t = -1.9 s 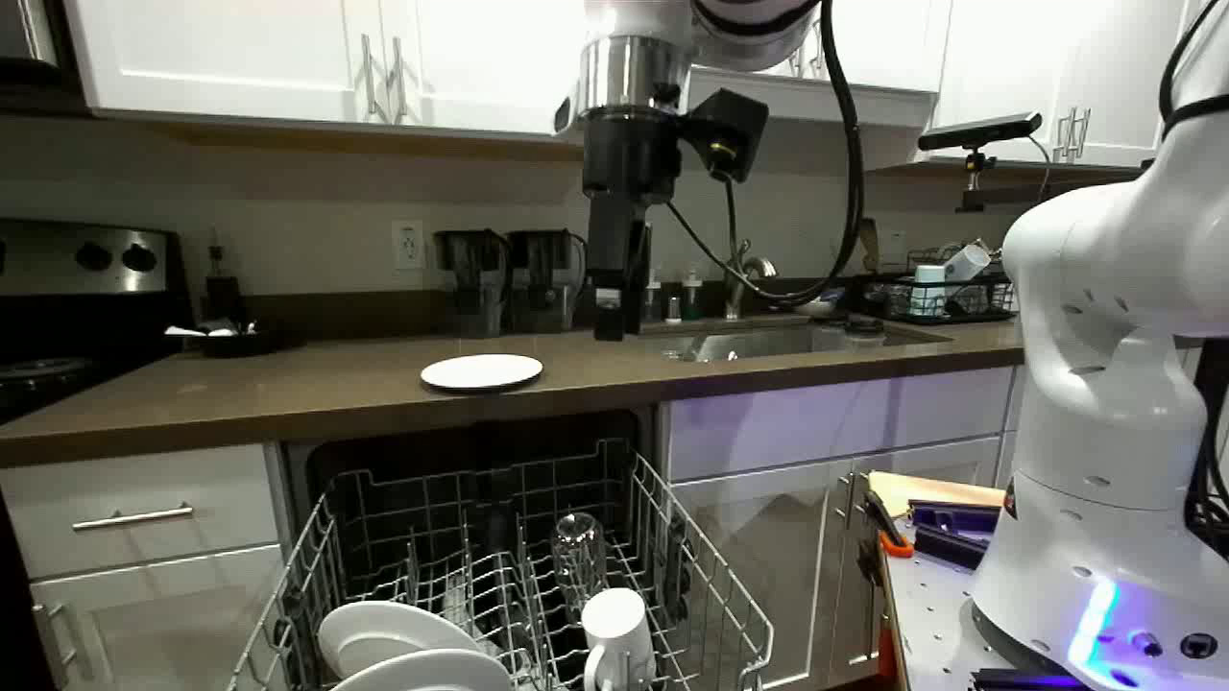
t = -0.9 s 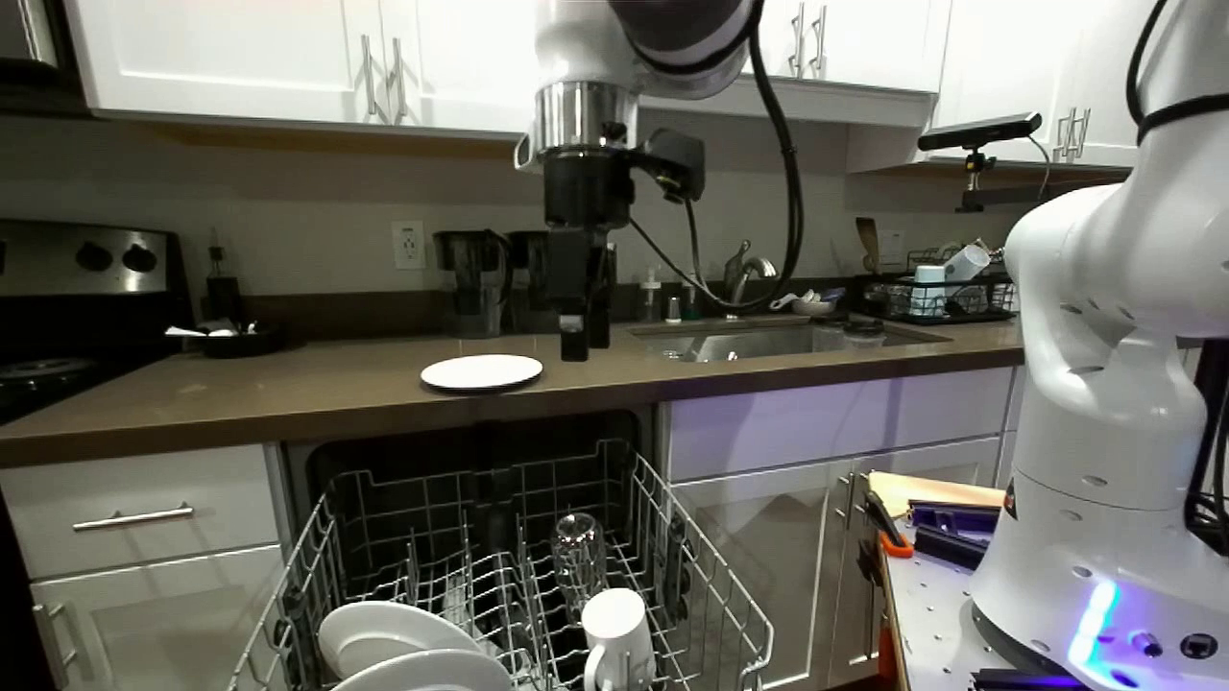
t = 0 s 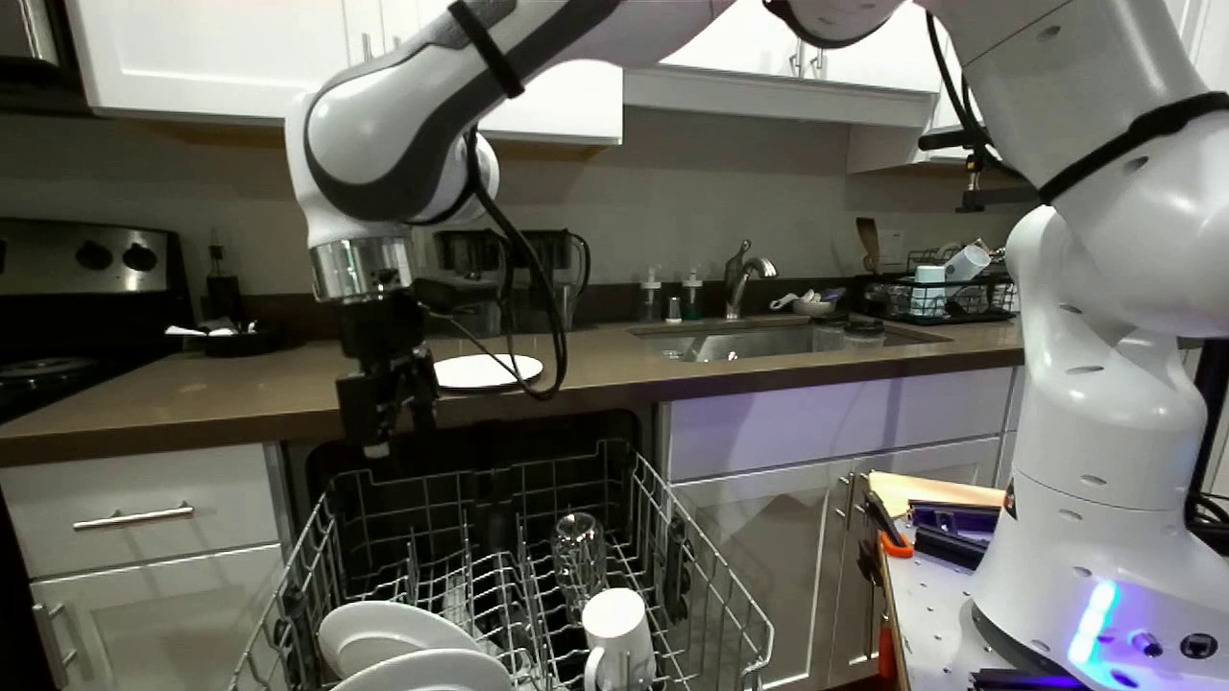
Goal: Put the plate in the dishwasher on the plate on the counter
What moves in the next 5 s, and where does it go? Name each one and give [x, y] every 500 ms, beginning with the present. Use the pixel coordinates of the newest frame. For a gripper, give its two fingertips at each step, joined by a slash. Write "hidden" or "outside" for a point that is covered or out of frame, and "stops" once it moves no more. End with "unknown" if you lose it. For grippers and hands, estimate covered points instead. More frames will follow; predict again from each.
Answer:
white plate: [405, 660] [405, 660] [405, 660] [405, 660] [405, 660] [405, 660] [405, 660] [405, 660] [405, 660] [410, 649] [419, 620]
gripper: [430, 445]/[392, 477] [408, 529]/[368, 575] [400, 554]/[358, 606] [392, 570]/[349, 623] [407, 608]/[369, 652] [402, 620]/[362, 657] [400, 628]/[358, 663] [412, 619]/[370, 653] [410, 630]/[396, 642] [412, 619]/[408, 622] [425, 590]/[421, 594]

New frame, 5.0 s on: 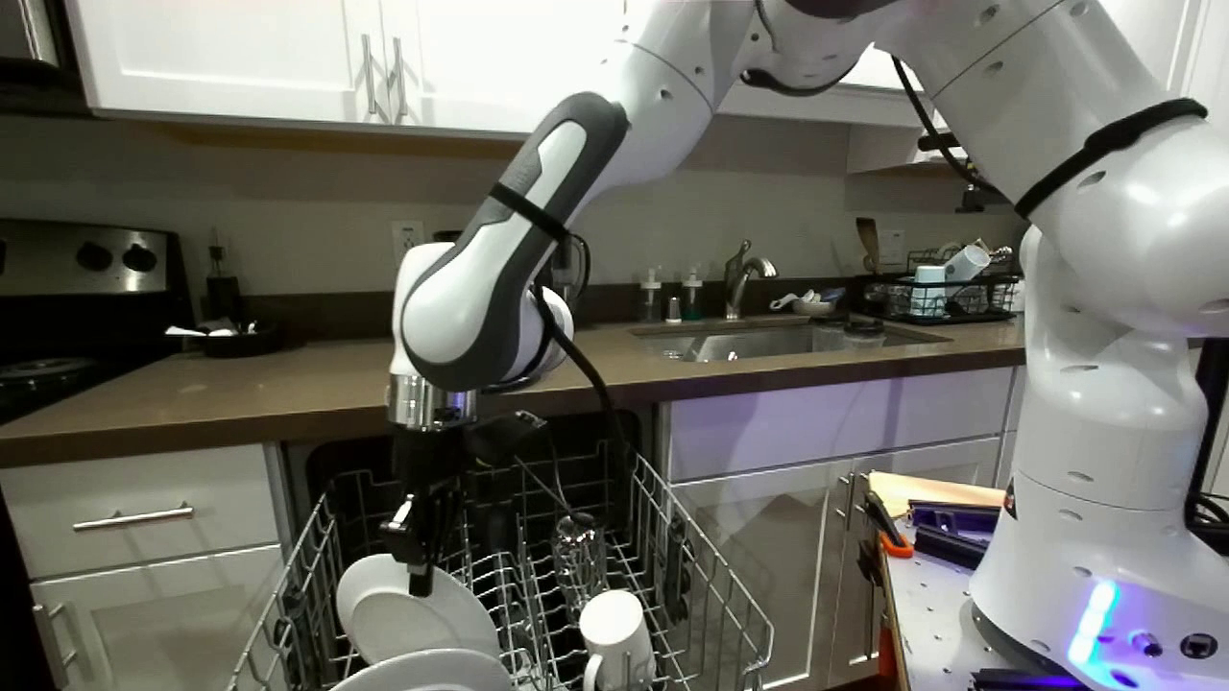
white plate: [419, 620] [443, 638] [438, 635] [434, 632] [434, 632] [434, 632] [432, 631] [427, 631] [421, 630] [419, 618] [419, 619]
gripper: [425, 590]/[421, 594] [433, 548]/[430, 551] [442, 521]/[434, 527] [470, 537]/[441, 560] [479, 542]/[444, 574] [455, 536]/[424, 558] [446, 567]/[417, 577] [432, 596]/[418, 602] [419, 597]/[416, 599] [415, 576]/[412, 577] [421, 544]/[418, 545]

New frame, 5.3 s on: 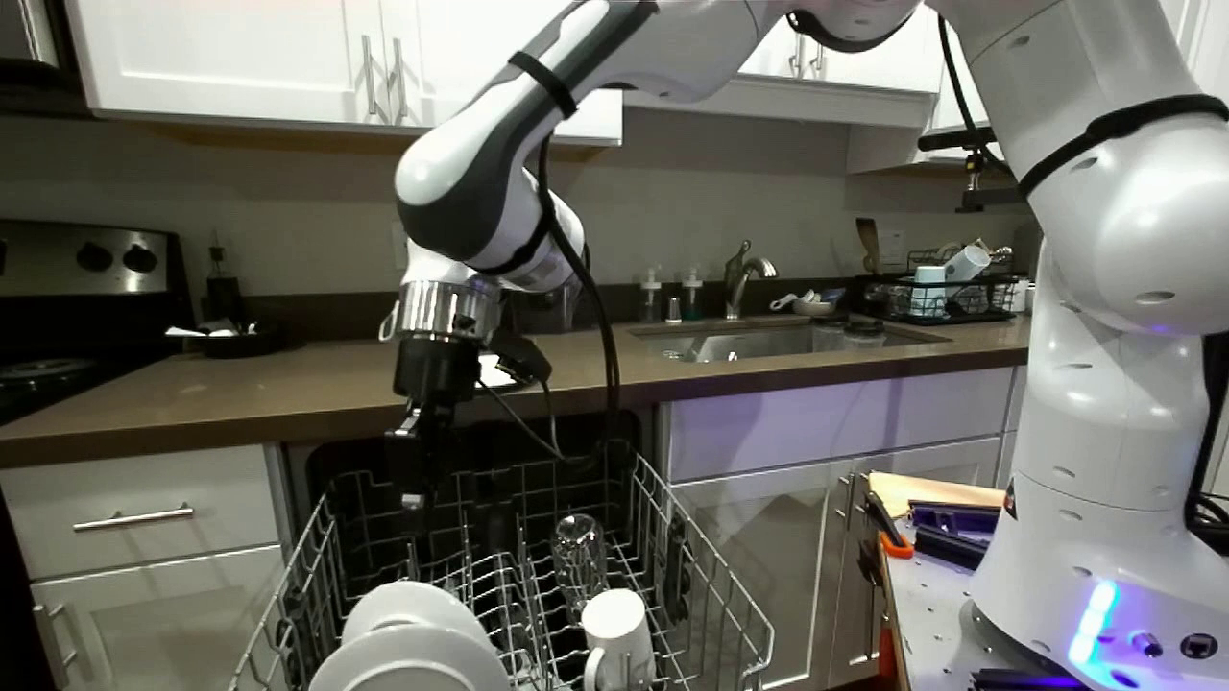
white plate: [417, 647] [403, 670] [396, 678] [396, 678] [396, 678] [396, 678] [397, 678] [403, 674] [412, 664] [416, 653] [422, 640]
gripper: [417, 534]/[414, 535] [451, 524]/[436, 531] [477, 529]/[445, 547] [441, 556]/[407, 587] [400, 578]/[376, 607] [387, 586]/[357, 623] [381, 620]/[357, 650] [368, 651]/[362, 657] [388, 629]/[385, 632] [391, 616]/[387, 619] [394, 601]/[390, 604]

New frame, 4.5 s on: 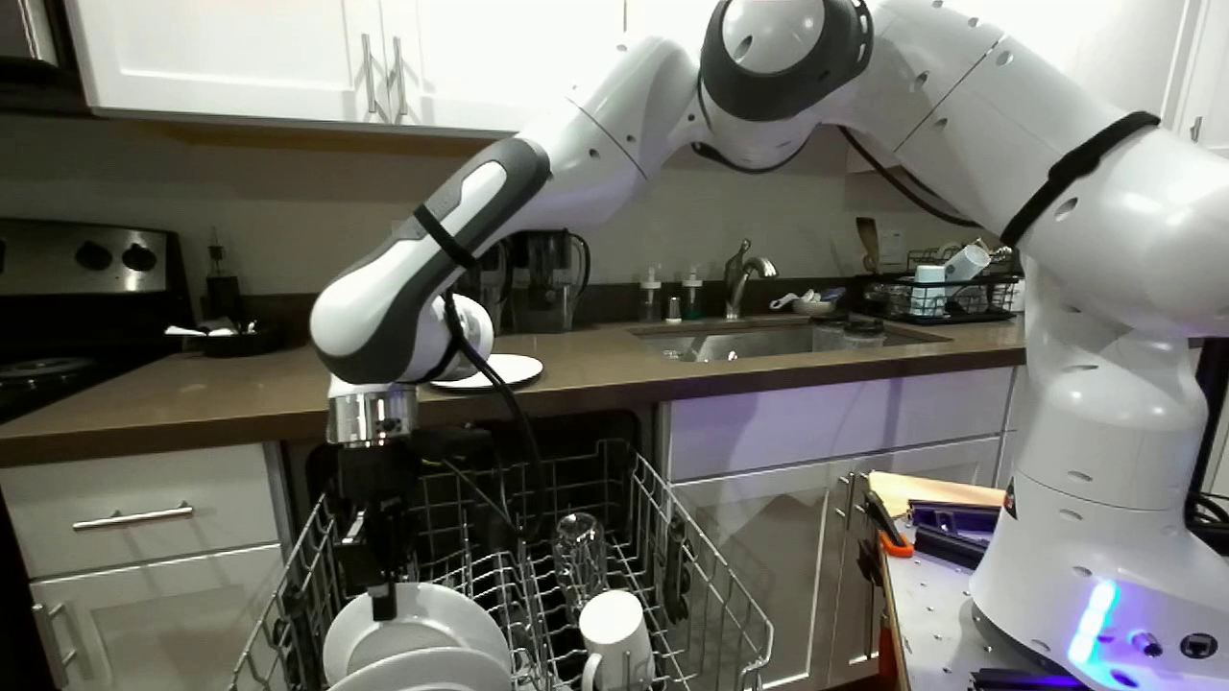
white plate: [417, 653] [422, 639] [428, 625] [436, 609] [444, 602] [446, 604] [448, 601] [478, 570] [505, 539] [496, 525] [488, 513]
gripper: [391, 615]/[387, 618] [394, 600]/[391, 603] [399, 582]/[395, 585] [402, 564]/[399, 566] [415, 557]/[412, 559] [413, 563]/[410, 567] [415, 562]/[411, 565] [452, 522]/[449, 525] [483, 499]/[481, 501] [469, 499]/[467, 503] [456, 487]/[454, 491]

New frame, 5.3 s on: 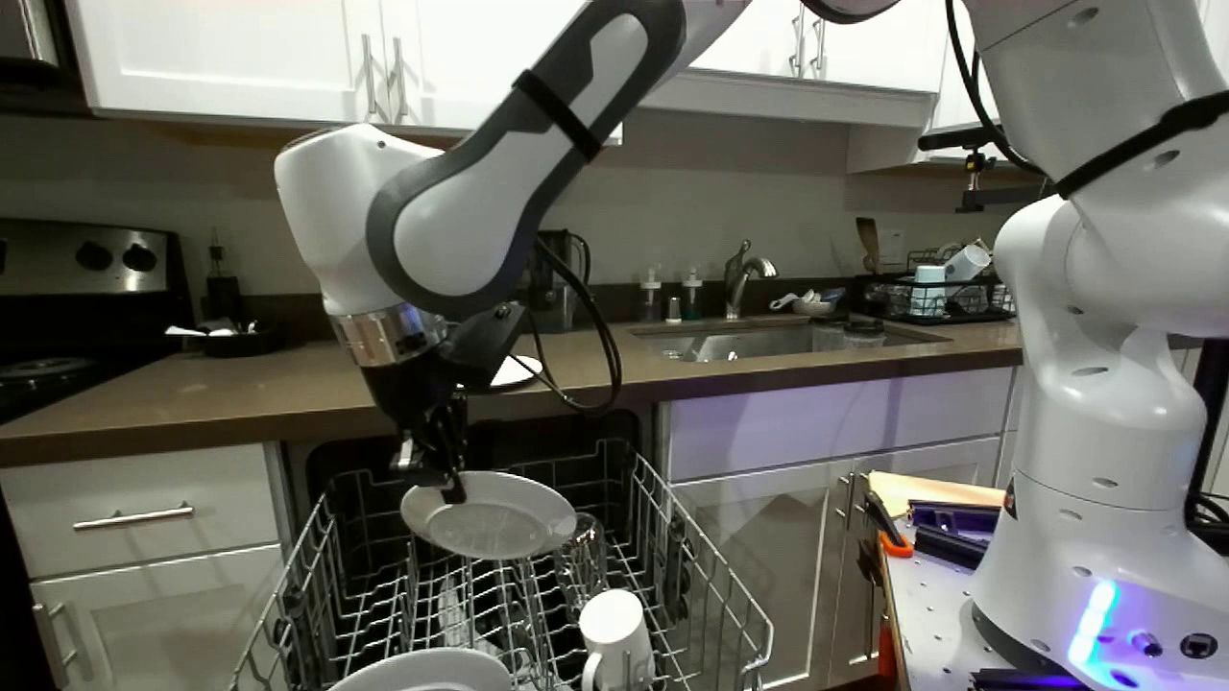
white plate: [488, 514] [499, 508] [507, 461] [510, 399] [516, 358] [526, 336] [518, 336] [497, 342] [482, 347] [474, 354] [468, 361]
gripper: [459, 494]/[457, 498] [467, 493]/[465, 497] [474, 454]/[472, 459] [474, 388]/[473, 393] [481, 352]/[480, 357] [489, 333]/[488, 338] [491, 333]/[490, 337] [473, 342]/[473, 346] [454, 348]/[453, 351] [450, 355]/[449, 358] [451, 351]/[448, 374]

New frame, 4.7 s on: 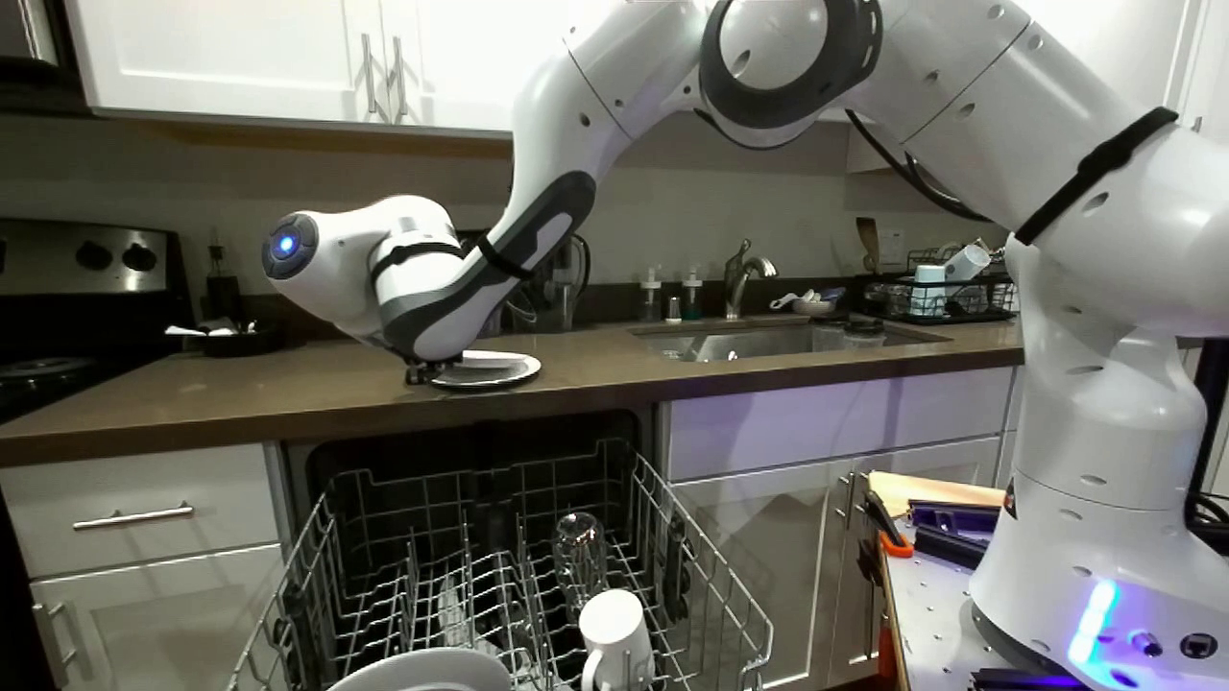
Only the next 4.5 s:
gripper: [449, 353]/[448, 364] [451, 343]/[447, 378] [457, 340]/[449, 383] [466, 343]/[457, 385] [472, 342]/[463, 385] [473, 337]/[460, 381] [473, 340]/[458, 386] [472, 336]/[455, 383] [461, 346]/[440, 395] [445, 350]/[422, 413]

